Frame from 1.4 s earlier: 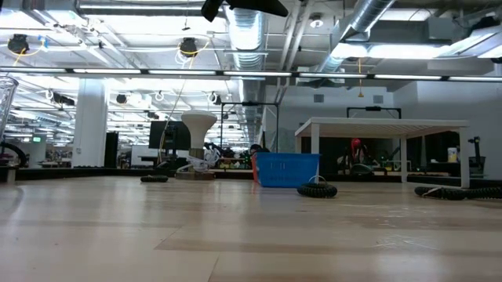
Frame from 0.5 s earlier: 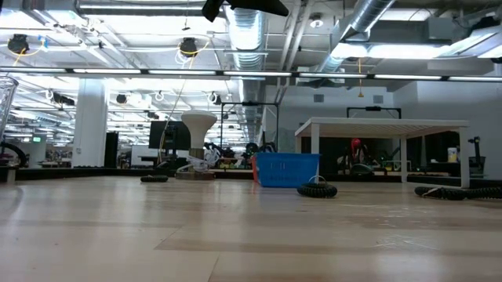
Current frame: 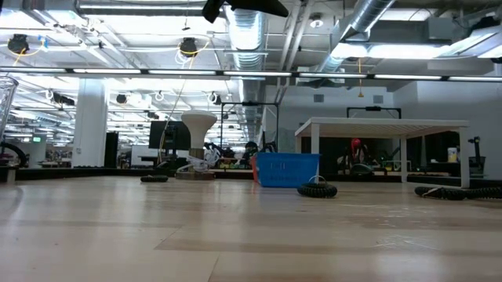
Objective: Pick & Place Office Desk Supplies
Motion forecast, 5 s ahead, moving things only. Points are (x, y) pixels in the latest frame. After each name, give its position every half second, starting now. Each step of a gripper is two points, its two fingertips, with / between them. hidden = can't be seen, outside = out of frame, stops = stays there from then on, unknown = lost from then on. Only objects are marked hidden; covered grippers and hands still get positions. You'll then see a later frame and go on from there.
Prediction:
robot's left gripper: (289, 13)/outside (288, 15)/(303, 1) (276, 36)/(290, 24) (203, 72)/(210, 69) (190, 7)/outside outside outside outside (228, 16)/(228, 16) (269, 62)/(269, 62) (276, 103)/(276, 103)

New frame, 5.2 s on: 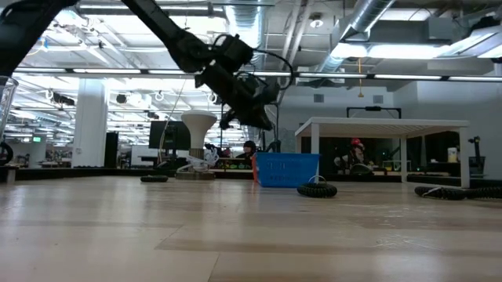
black coiled cord: (155, 179) (155, 179) (155, 179) (155, 179) (155, 179) (155, 179) (157, 176) (164, 169) (188, 148) (254, 95) (268, 117)
robot's left gripper: (272, 127)/(272, 127) (274, 132)/(274, 131) (274, 128)/(281, 123) (287, 98)/(293, 87) (161, 50)/(154, 30) (143, 122)/(148, 116) (158, 171)/(164, 170) (159, 183)/(161, 183) (191, 118)/(191, 118) (264, 72)/(264, 71) (277, 122)/(277, 122)

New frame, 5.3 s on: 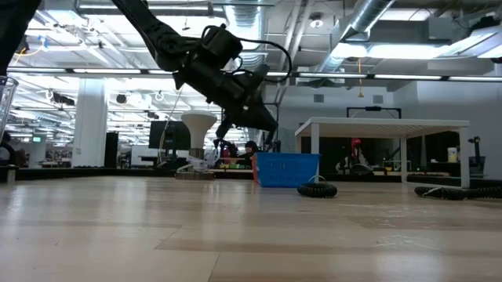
black coiled cord: (485, 193) (485, 193) (485, 193) (485, 193) (485, 193) (485, 193) (438, 156) (379, 110) (321, 63) (270, 107) (268, 134)
robot's left gripper: (274, 129)/(276, 127) (278, 122)/(284, 112) (269, 128)/(276, 120) (269, 55)/(274, 42) outside outside outside outside (223, 0)/outside stops
robot's right gripper: outside outside outside (367, 29)/(373, 39) (419, 136)/(426, 140) (470, 180)/(480, 183) outside (482, 168)/(483, 168) (313, 53)/(313, 54) (256, 100)/(257, 101) (265, 138)/(265, 138)

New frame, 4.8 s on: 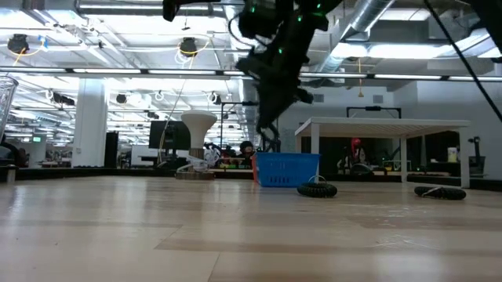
black coiled cord: (440, 193) (440, 193) (440, 193) (440, 193) (440, 193) (440, 193) (426, 179) (402, 155) (348, 142) (287, 132) hidden
robot's left gripper: outside outside outside (218, 1)/outside outside outside stops
robot's right gripper: (260, 129)/(261, 129) (265, 137)/(266, 138) (266, 126)/(275, 127) (323, 80)/(334, 87) (372, 126)/(388, 128) (404, 179)/(428, 177) (416, 202)/(432, 202) (396, 173)/(397, 173) (282, 65)/(283, 65) (271, 119)/(272, 119) (271, 122)/(274, 124)

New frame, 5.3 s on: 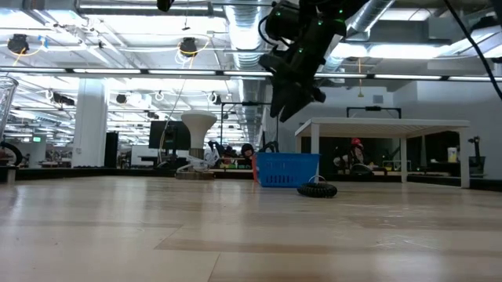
black coiled cord: (317, 190) (317, 190) (317, 190) (317, 190) (322, 190) (307, 152) (252, 56) (260, 86) (269, 115) (274, 133) hidden
robot's right gripper: (270, 117)/(279, 122) (316, 58)/(325, 67) (306, 113)/(321, 121) (321, 175)/(339, 177) (322, 197)/(341, 200) (334, 183)/(336, 184) (254, 68)/(254, 69) (267, 87)/(267, 87) (276, 134)/(276, 134) (281, 133)/(288, 133) (283, 73)/(295, 80)

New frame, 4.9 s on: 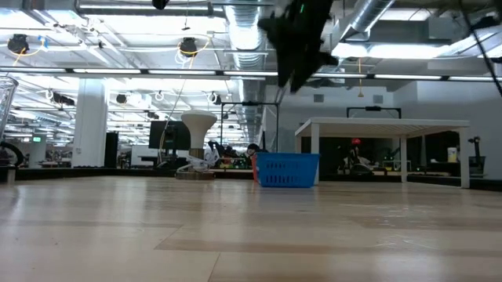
black coiled cord: hidden hidden hidden hidden hidden hidden (387, 93) (314, 80) (272, 98) hidden hidden
robot's right gripper: (279, 89)/(290, 94) (374, 57)/(390, 68) outside outside outside outside outside (293, 53)/(293, 53) (277, 102)/(277, 102) (285, 127)/(285, 127) (287, 129)/(290, 129)

